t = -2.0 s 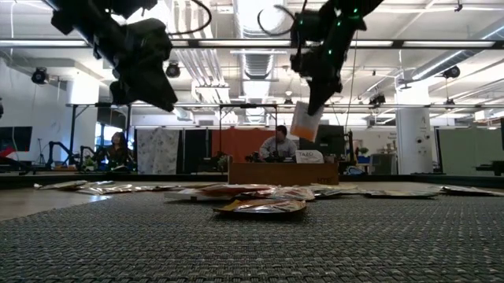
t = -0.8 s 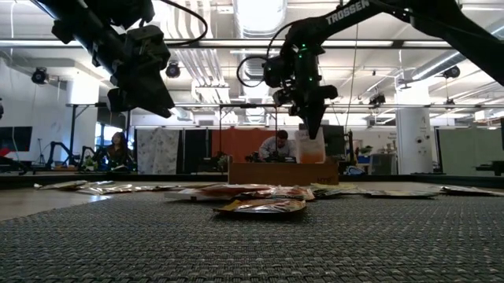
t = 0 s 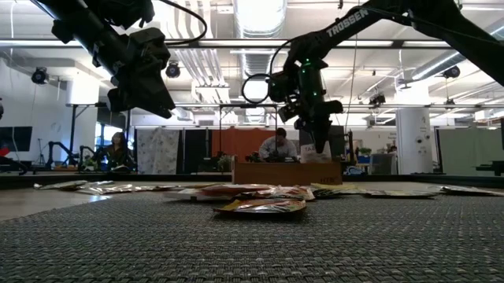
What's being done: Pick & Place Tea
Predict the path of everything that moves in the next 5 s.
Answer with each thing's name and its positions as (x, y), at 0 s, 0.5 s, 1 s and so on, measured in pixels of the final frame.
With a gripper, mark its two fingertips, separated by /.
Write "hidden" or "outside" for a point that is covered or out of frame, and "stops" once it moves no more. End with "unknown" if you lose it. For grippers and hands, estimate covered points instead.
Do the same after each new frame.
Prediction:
white and orange tea packet: (316, 159) (306, 156) (306, 160) (306, 163) stops
robot's left gripper: (169, 116)/(173, 109) (169, 116)/(173, 109) (169, 116)/(173, 109) (169, 116)/(173, 109) (169, 116)/(173, 109) (169, 116)/(173, 109) (169, 116)/(174, 109) (169, 116)/(174, 109) (188, 126)/(194, 119) (212, 143)/(218, 136) (225, 159)/(232, 155)
robot's right gripper: (320, 152)/(320, 152) (309, 147)/(309, 147) (308, 148)/(308, 148) (304, 147)/(303, 146) (305, 147)/(303, 146) (305, 134)/(305, 133) (306, 112)/(308, 111) (325, 121)/(327, 121) (348, 127)/(353, 128) (344, 154)/(349, 155) (331, 164)/(335, 165)

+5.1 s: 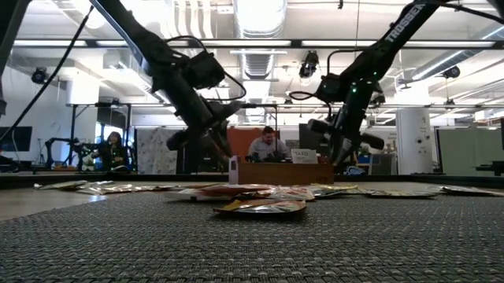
white and orange tea packet: (235, 189) (235, 189) (235, 189) (235, 189) (235, 189) (235, 189) (235, 189) (228, 189) (227, 189) (225, 189) (213, 185)
shiny orange foil packet: (261, 207) (261, 207) (261, 207) (261, 207) (261, 207) (261, 207) (261, 207) (243, 206) (238, 206) stops
robot's left gripper: (223, 160)/(230, 156) (220, 160)/(227, 157) (215, 160)/(222, 157) (209, 136)/(215, 134) (187, 107)/(190, 99) (156, 101)/(155, 91) (146, 107)/(141, 99) (145, 110)/(141, 103) (148, 110)/(144, 103) stops
robot's right gripper: (329, 165)/(334, 166) (323, 163)/(328, 164) (324, 163)/(329, 164) (338, 130)/(342, 131) (324, 127)/(327, 130) (312, 116)/(315, 121) (260, 119)/(286, 142) (223, 168)/(251, 195) (237, 163)/(266, 186) (226, 174)/(253, 195) (228, 175)/(246, 189)

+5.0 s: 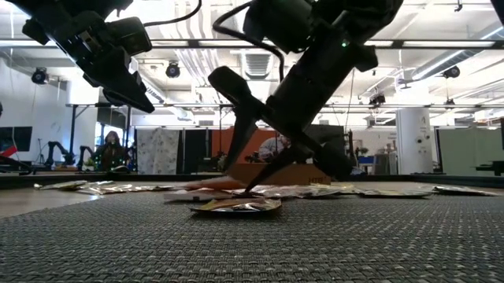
white and orange tea packet: (213, 185) (209, 182) (209, 182) (224, 179) (231, 164) (247, 57) hidden hidden hidden (228, 5) (200, 48)
robot's left gripper: (150, 109)/(146, 103) (153, 127)/(148, 120) (179, 175)/(174, 169) (206, 188)/(202, 183) (201, 148)/(197, 141) (213, 39)/(214, 26) outside outside outside outside (174, 62)/(174, 62)
robot's right gripper: (228, 175)/(246, 189) (229, 176)/(242, 186) (226, 174)/(241, 186) (227, 174)/(240, 184) (238, 159)/(239, 159) (248, 49)/(248, 49) outside outside outside outside/(240, 3) (250, 11)/(259, 27)

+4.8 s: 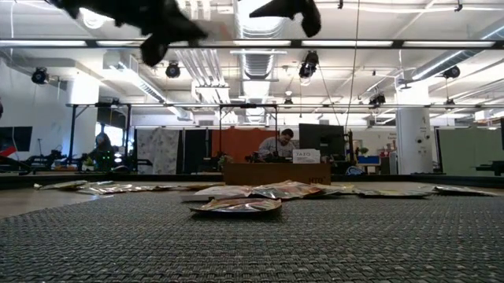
white and orange tea packet: (211, 31) (184, 75) (217, 51) (223, 36) (228, 26) hidden hidden hidden hidden (226, 16) (239, 20)
robot's left gripper: (204, 40)/(204, 40) (170, 80)/(170, 80) (204, 56)/(204, 56) (208, 41)/(208, 41) (201, 19)/(198, 13) outside outside outside outside (240, 26)/(240, 26) (253, 16)/(253, 16)
robot's right gripper: (240, 2)/(250, 16) (238, 10)/(245, 24) (224, 21)/(231, 30) (220, 32)/(224, 36) (227, 28)/(228, 28) outside outside outside outside outside/(264, 10) (257, 3)/(261, 15)

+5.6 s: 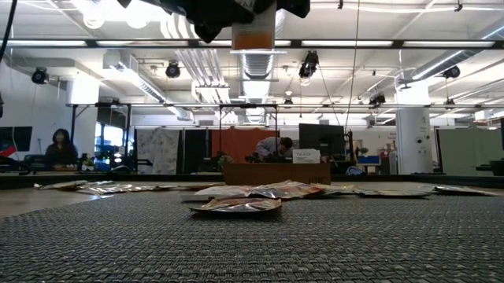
white and orange tea packet: (254, 24) (265, 41) (284, 86) (302, 132) (307, 148) (307, 156) (307, 160) (308, 164) stops
robot's left gripper: (252, 18)/(252, 18) (246, 45)/(246, 39) (198, 55)/(197, 46) (187, 53)/(189, 45) (201, 58)/(205, 50) (205, 71)/(210, 64) (203, 73)/(208, 67) (139, 138)/(144, 136) (169, 140)/(164, 140) (172, 135)/(169, 134) (171, 136)/(168, 135)
robot's right gripper: (259, 15)/(260, 18) (261, 25)/(261, 25) (292, 86)/(292, 86) (305, 129)/(305, 129) (305, 140)/(305, 140) (306, 150)/(306, 150) (308, 150)/(309, 149) (273, 110)/(276, 114) (306, 114)/(309, 119) (308, 96)/(317, 102) (301, 88)/(307, 93)

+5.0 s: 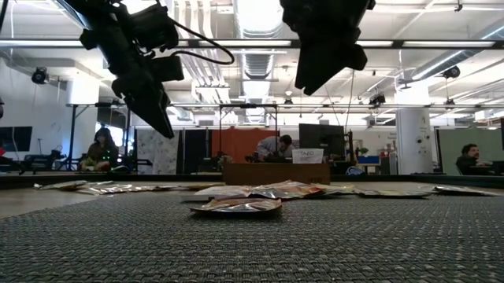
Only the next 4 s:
robot's left gripper: (171, 136)/(168, 135) (171, 136)/(168, 135) (171, 136)/(169, 135) (177, 132)/(180, 128) (203, 120)/(208, 113) (212, 107)/(218, 96) (188, 121)/(187, 109) (163, 132)/(148, 133) (193, 174)/(181, 182)
robot's right gripper: (301, 88)/(307, 93) (305, 71)/(310, 77) (306, 64)/(311, 70) (311, 69)/(316, 74) (315, 77)/(320, 81) (318, 83)/(324, 87) (321, 85)/(326, 89) (327, 86)/(330, 89) (332, 83)/(335, 87)

